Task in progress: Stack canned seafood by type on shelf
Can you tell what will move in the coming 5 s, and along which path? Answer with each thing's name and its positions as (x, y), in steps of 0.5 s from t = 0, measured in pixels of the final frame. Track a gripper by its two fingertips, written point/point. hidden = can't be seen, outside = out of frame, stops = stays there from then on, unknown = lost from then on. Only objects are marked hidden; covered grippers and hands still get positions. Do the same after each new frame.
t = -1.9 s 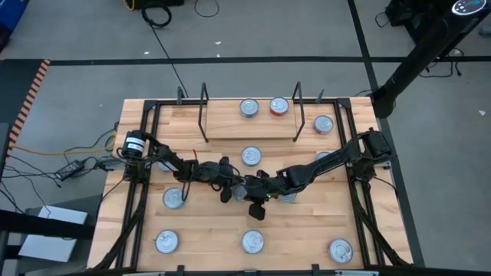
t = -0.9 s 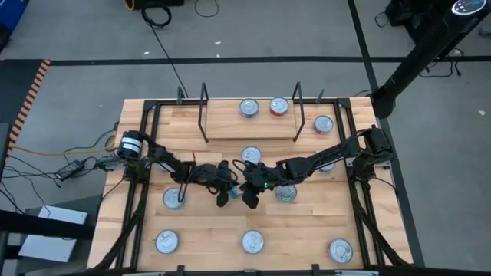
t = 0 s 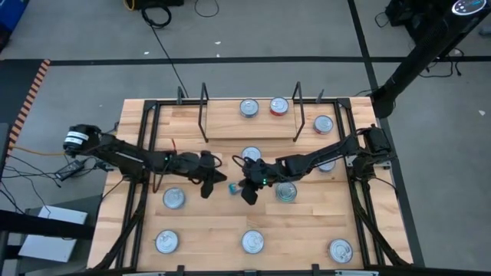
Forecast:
robot's left gripper: (226, 178)/(227, 180) (228, 174)/(229, 184) (228, 175)/(231, 187) (234, 175)/(237, 188) (232, 171)/(234, 184) (232, 178)/(233, 187) (233, 170)/(234, 178) (231, 138)/(232, 146) (225, 120)/(226, 127) (223, 116)/(224, 123) (224, 113)/(226, 122)
robot's right gripper: (240, 184)/(240, 184) (239, 182)/(239, 182) (239, 179)/(239, 178) (239, 178)/(239, 177) (239, 179)/(239, 178) (239, 180)/(239, 179) (249, 172)/(249, 171) (264, 164)/(264, 163) stops

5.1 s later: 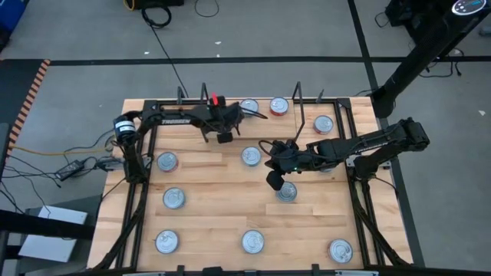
robot's left gripper: (224, 113)/(226, 121) (225, 111)/(227, 119) (228, 114)/(229, 116) (229, 119)/(229, 119) (231, 118)/(231, 118) (227, 114)/(227, 114) (228, 102)/(228, 102) (222, 104)/(222, 104) (228, 107)/(228, 107) (225, 104)/(225, 104) (222, 110)/(222, 110)

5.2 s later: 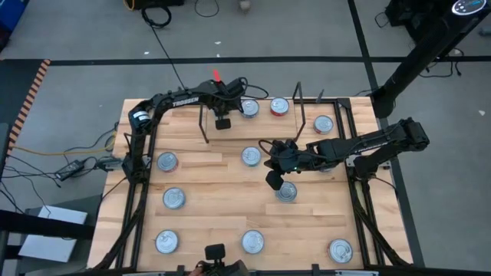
robot's left gripper: (222, 111)/(222, 111) (224, 113)/(224, 113) (221, 109)/(221, 109) (222, 107)/(222, 108) (220, 106)/(220, 106) (232, 103)/(232, 103) (259, 111)/(259, 112) (288, 113)/(288, 114) (302, 122)/(302, 122) (294, 155)/(294, 155) (272, 166)/(272, 166)
robot's right gripper: (265, 164)/(265, 164) (265, 164)/(265, 164) (265, 164)/(265, 164) (265, 165)/(265, 164) (264, 164)/(264, 164) (264, 164)/(264, 164) (275, 164)/(275, 164) (287, 178)/(287, 177) (306, 177)/(306, 177) (309, 179)/(309, 179) (296, 174)/(296, 173)

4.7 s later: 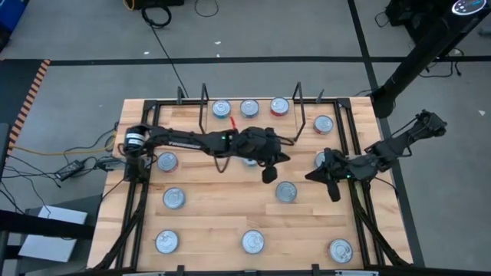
blue seafood can: (166, 242) (166, 242) (166, 242) (166, 242) (166, 242) (166, 242) (171, 240) (176, 238) (197, 232) (225, 223) (251, 214)
robot's left gripper: (288, 159)/(288, 159) (256, 169)/(256, 169) (225, 187)/(225, 187) (185, 229)/(185, 229) (158, 249)/(158, 249) (154, 247)/(154, 247) (153, 249)/(153, 249) (165, 242)/(165, 242) (187, 235)/(187, 235) (212, 229)/(212, 229) (242, 213)/(242, 213)
robot's right gripper: (305, 177)/(305, 177) (288, 173)/(288, 172) (277, 175)/(277, 175) (277, 179)/(277, 179) (276, 174)/(276, 174) stops

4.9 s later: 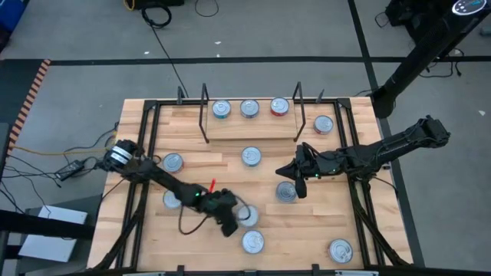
blue seafood can: (247, 215) (262, 209) (262, 209) (261, 208) (259, 208) (257, 207) stops
robot's left gripper: (236, 217)/(236, 217) (255, 199)/(255, 199) (257, 189)/(257, 189) (242, 181)/(242, 181) (232, 179)/(232, 179) (233, 181)/(233, 181) (237, 189)/(237, 189) (236, 197)/(236, 197) stops
robot's right gripper: (276, 172)/(276, 172) (276, 179)/(276, 178) (271, 195)/(272, 193) (274, 208)/(275, 203) (264, 221)/(265, 220) (266, 211)/(266, 206) (272, 210)/(270, 205) (271, 210)/(268, 205) (268, 216)/(264, 211) (267, 217)/(264, 214) (261, 216)/(261, 216)

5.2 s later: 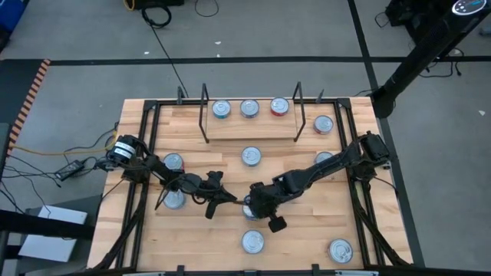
blue seafood can: (253, 210) (253, 216) (252, 205) (252, 197) (254, 203) (255, 204) (255, 204) (254, 204) (253, 204) stops
robot's right gripper: (258, 217)/(257, 217) (254, 215)/(254, 214) (253, 206)/(253, 206) (252, 196)/(252, 196) (254, 201)/(254, 201) (257, 204)/(257, 203) (257, 213)/(256, 208) (254, 217)/(253, 212) (253, 215)/(253, 213) (254, 216)/(254, 215) (250, 217)/(250, 217)

